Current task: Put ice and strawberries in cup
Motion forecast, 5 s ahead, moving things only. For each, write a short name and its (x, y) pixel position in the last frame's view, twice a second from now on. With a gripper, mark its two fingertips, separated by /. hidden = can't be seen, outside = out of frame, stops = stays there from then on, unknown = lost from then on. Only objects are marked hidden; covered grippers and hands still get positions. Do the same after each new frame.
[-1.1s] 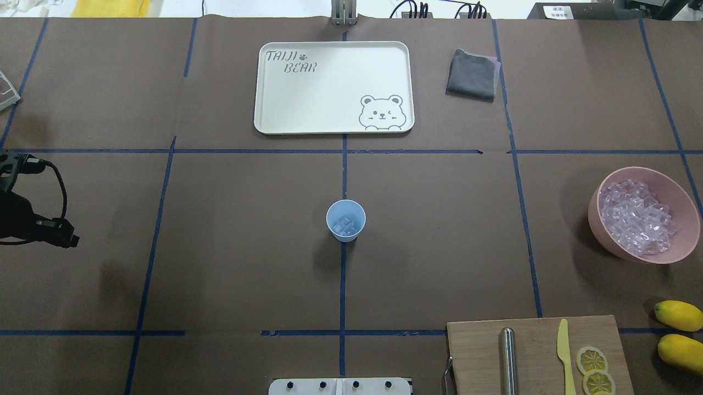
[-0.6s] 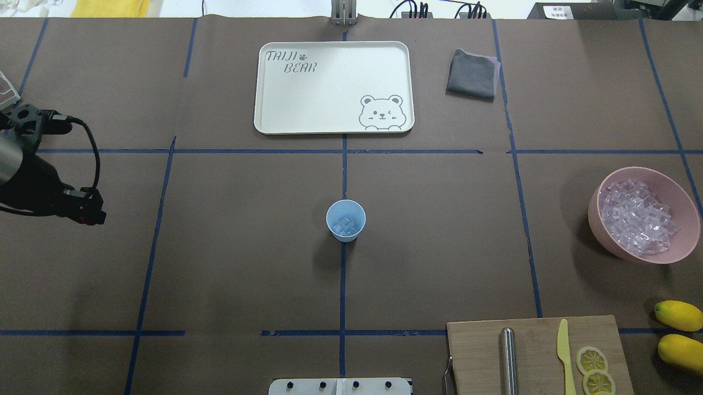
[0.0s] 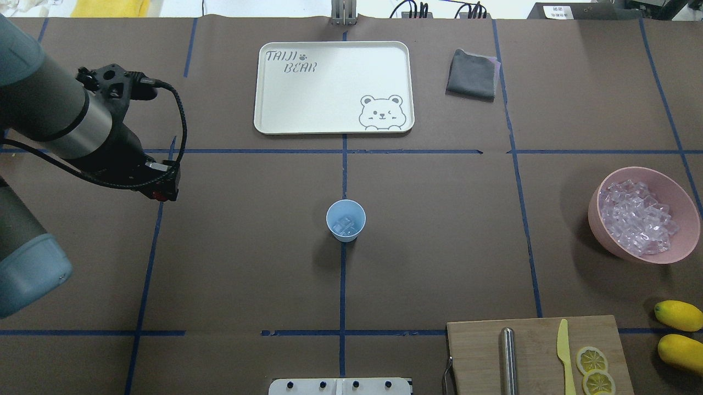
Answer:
red strawberry: (159, 194) (231, 207) (286, 206) (340, 204) (341, 213) (341, 219) stops
robot gripper: (153, 196)/(169, 196) (223, 208)/(240, 208) (278, 207)/(295, 207) (331, 204)/(348, 204) (329, 205)/(355, 205) (325, 205)/(356, 205) (279, 194)/(311, 194) (224, 180)/(256, 180) outside outside outside

